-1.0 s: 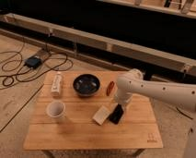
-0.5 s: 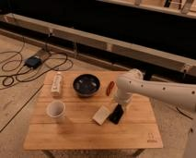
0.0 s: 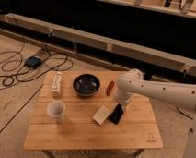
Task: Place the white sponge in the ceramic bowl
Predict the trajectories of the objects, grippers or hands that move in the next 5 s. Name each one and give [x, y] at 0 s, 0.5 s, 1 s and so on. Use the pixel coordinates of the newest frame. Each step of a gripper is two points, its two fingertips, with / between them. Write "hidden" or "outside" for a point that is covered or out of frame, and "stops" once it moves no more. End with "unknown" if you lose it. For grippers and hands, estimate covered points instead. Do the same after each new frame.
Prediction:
white sponge: [102, 115] [102, 115] [102, 115] [102, 115] [102, 115] [102, 115] [101, 115] [100, 113] [102, 108] [101, 99] [99, 89]
robot's right gripper: [123, 115]/[109, 107] [123, 115]/[109, 107] [123, 115]/[109, 107] [123, 115]/[109, 107] [119, 114]/[104, 106] [112, 118]/[98, 110] [107, 120]/[94, 112] [102, 118]/[96, 114] [103, 112]/[99, 110] [103, 102]/[98, 99] [100, 91]/[95, 89]

